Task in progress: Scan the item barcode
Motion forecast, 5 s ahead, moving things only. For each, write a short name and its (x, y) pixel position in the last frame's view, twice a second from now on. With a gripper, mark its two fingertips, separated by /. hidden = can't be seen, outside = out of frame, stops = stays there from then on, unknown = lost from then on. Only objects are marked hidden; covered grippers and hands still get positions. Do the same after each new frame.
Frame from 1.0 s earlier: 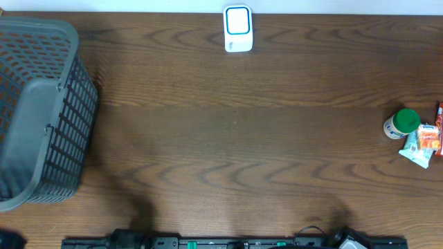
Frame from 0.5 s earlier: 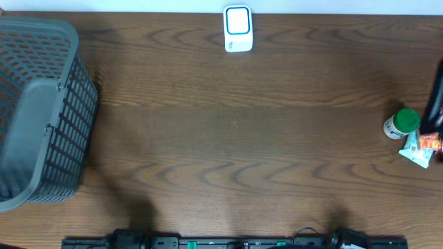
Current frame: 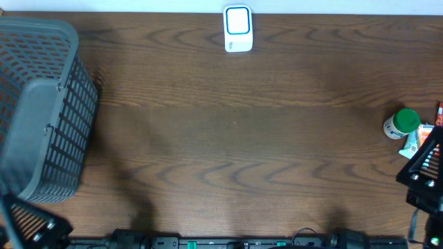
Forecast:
robot's left gripper: outside/(6, 192) (14, 173)/(56, 154) (45, 154)/(85, 134) (55, 146)/(91, 128) (79, 142)/(113, 127) (92, 148)/(125, 133) (97, 152)/(129, 137) stops
robot's right gripper: (441, 127)/outside (431, 166)/outside (385, 145)/(423, 137) (347, 137)/(394, 131) (336, 129)/(372, 138) (333, 136)/(367, 148) (333, 136)/(367, 148) (347, 136)/(381, 151) (354, 137)/(392, 153) (341, 137)/(381, 146) (335, 137)/(375, 143)

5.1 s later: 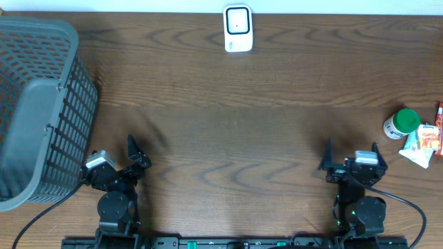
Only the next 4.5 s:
robot's left gripper: (97, 152)/(129, 137) (97, 152)/(129, 137) (97, 152)/(129, 137) (97, 152)/(129, 137) (93, 153)/(126, 137) (94, 150)/(130, 138) (100, 146)/(137, 138) stops
robot's right gripper: (330, 138)/(371, 141) (320, 141)/(361, 138) (325, 139)/(366, 140) stops

